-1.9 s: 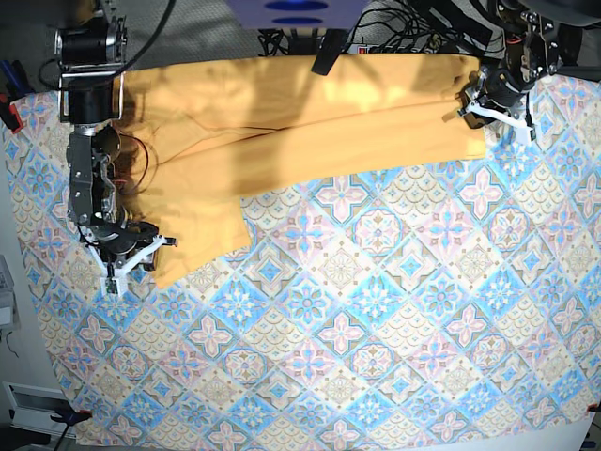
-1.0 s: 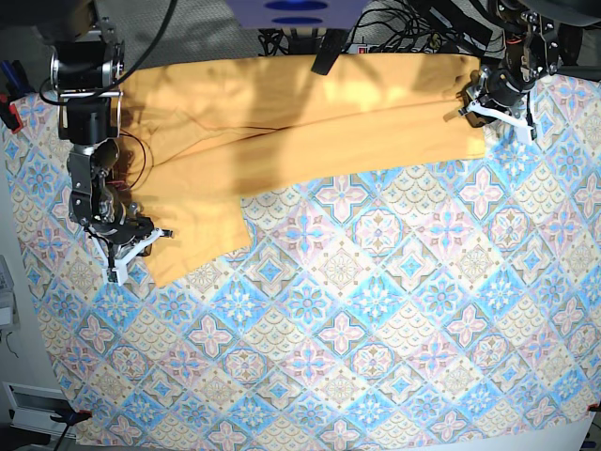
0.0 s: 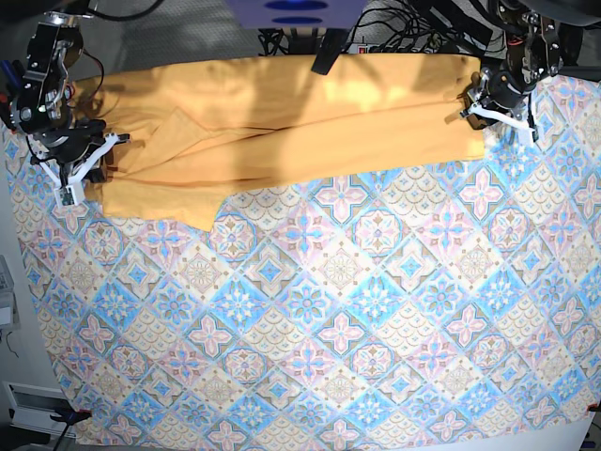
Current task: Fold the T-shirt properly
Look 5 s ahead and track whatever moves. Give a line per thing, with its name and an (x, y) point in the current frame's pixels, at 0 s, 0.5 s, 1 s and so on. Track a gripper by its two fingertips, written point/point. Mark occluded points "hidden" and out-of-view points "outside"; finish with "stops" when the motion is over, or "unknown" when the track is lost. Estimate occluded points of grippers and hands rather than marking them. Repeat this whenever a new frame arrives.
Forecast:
robot's right gripper: (102, 167)/(101, 167) (105, 203)/(95, 203) (150, 177)/(136, 179) (172, 180)/(159, 181) (172, 177)/(159, 179) (178, 163)/(168, 177) (172, 175)/(162, 189) (166, 178)/(157, 192) (161, 184)/(156, 191) (162, 178)/(162, 179) (145, 150)/(145, 151)

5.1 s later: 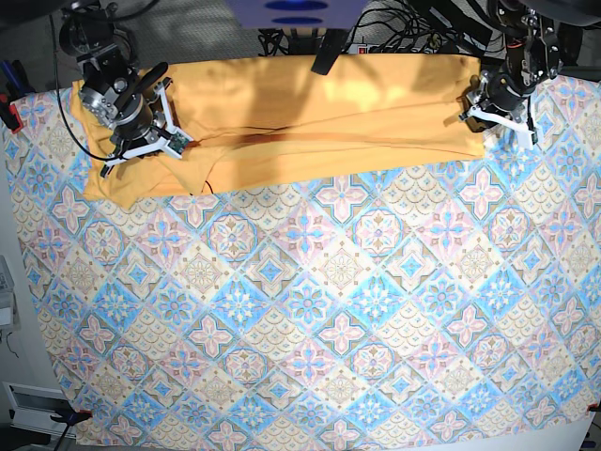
yellow T-shirt: (268, 122) (268, 122) (268, 122) (268, 122) (268, 122) (268, 122) (268, 122) (268, 122) (268, 122) (286, 122) (299, 125)
robot's left gripper: (472, 117)/(464, 120) (472, 116)/(464, 119) (471, 116)/(463, 119) (479, 113)/(456, 123) (503, 106)/(471, 122) (489, 111)/(457, 126) (476, 110)/(442, 123) (472, 109)/(436, 120) (455, 102)/(420, 111) (453, 113)/(449, 114) (478, 125)/(475, 127)
robot's right gripper: (144, 149)/(144, 150) (158, 133)/(151, 143) (171, 134)/(165, 145) (184, 123)/(177, 135) (238, 120)/(234, 127) (256, 116)/(255, 117) (256, 116)/(255, 117) (265, 115)/(264, 116) stops

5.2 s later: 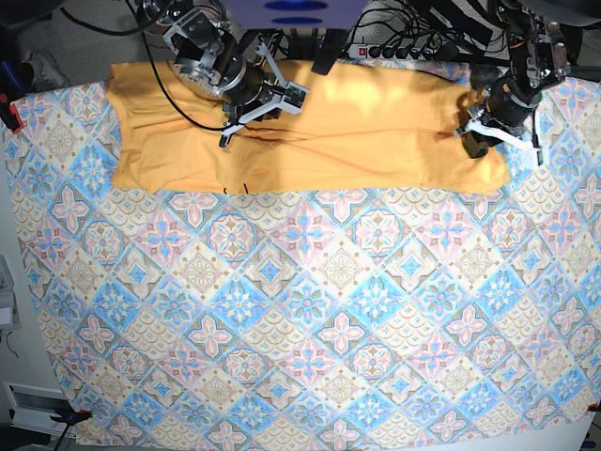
yellow T-shirt: (300, 128) (265, 127) (264, 126) (263, 126) stops
robot's left gripper: (468, 142)/(464, 143) (378, 130)/(374, 130) (346, 126)/(342, 125) (352, 123)/(334, 121) (404, 134)/(385, 133) (430, 131)/(412, 132) (413, 124)/(395, 126) (407, 123)/(389, 124) (419, 118)/(401, 120) (402, 122)/(385, 124) (390, 123)/(386, 123)

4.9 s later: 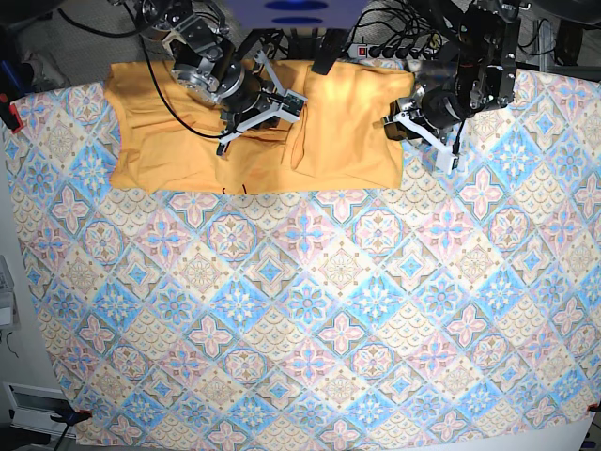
yellow T-shirt: (258, 126) (258, 126) (279, 127) (280, 127) (285, 126) (290, 125) stops
robot's left gripper: (393, 123)/(382, 124) (390, 124)/(389, 124) (413, 121)/(407, 122) (411, 122)/(407, 123) (427, 125)/(426, 125) stops
robot's right gripper: (260, 123)/(259, 124) (260, 123)/(259, 124) (259, 123)/(259, 124) (248, 129)/(247, 130) (197, 146)/(196, 147) (153, 146)/(135, 152) (151, 141)/(135, 141) (158, 134)/(136, 133) (161, 120)/(140, 119) (172, 111)/(151, 113) (177, 117)/(157, 117)

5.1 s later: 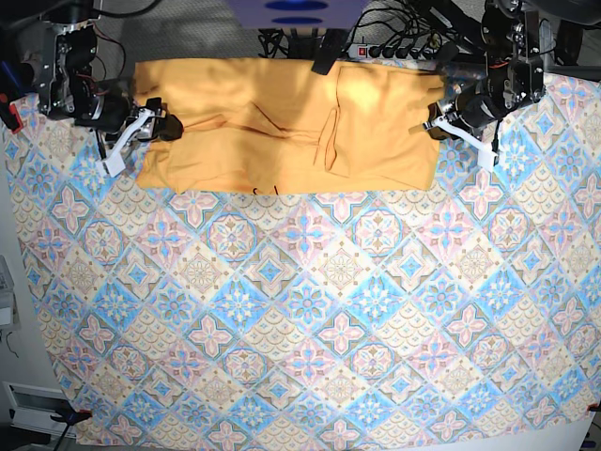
yellow T-shirt: (289, 125) (289, 125) (290, 126) (277, 133) (262, 142) (247, 160) (262, 164) (274, 167) (288, 164) (293, 169) (283, 168)
robot's left gripper: (427, 125)/(426, 125) (427, 125)/(426, 125) (427, 125)/(425, 125) (425, 125)/(424, 125) (381, 136)/(380, 137) (358, 146)/(356, 146) (357, 147)/(356, 147) (358, 147)/(357, 148) (358, 148)/(356, 148) (355, 151)/(354, 151) (334, 155)/(333, 156)
robot's right gripper: (180, 120)/(160, 121) (195, 120)/(175, 122) (209, 110)/(204, 110) (203, 112)/(201, 112) (175, 138)/(174, 138) (148, 162)/(147, 162) (192, 178)/(191, 178) (238, 159)/(236, 159) (268, 149)/(266, 149) (267, 140)/(265, 142) (272, 132)/(271, 134)

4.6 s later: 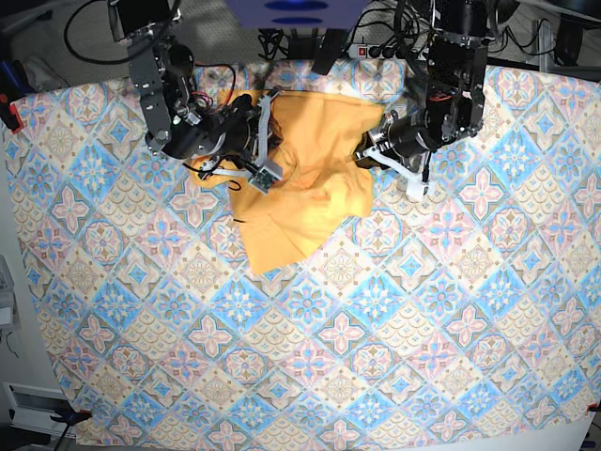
yellow T-shirt: (293, 170) (281, 167) (272, 165) (268, 165) (267, 165) (269, 165) (269, 164) (274, 165) (275, 165) (281, 168) (309, 170)
robot's left gripper: (356, 151)/(355, 151) (334, 155)/(333, 156) (320, 163)/(318, 163) (317, 162)/(315, 162) (328, 156)/(327, 156) (331, 157)/(330, 157) (331, 157)/(330, 157) (331, 157)/(330, 157) (333, 156)/(332, 156) (336, 158)/(334, 158) (376, 157)/(375, 157)
robot's right gripper: (267, 134)/(266, 136) (278, 129)/(276, 130) (293, 143)/(292, 146) (303, 146)/(298, 157) (280, 189)/(268, 206) (195, 189)/(179, 201) (161, 150)/(151, 158) (222, 131)/(214, 141) (305, 147)/(298, 159) (306, 141)/(299, 153) (321, 145)/(317, 157)

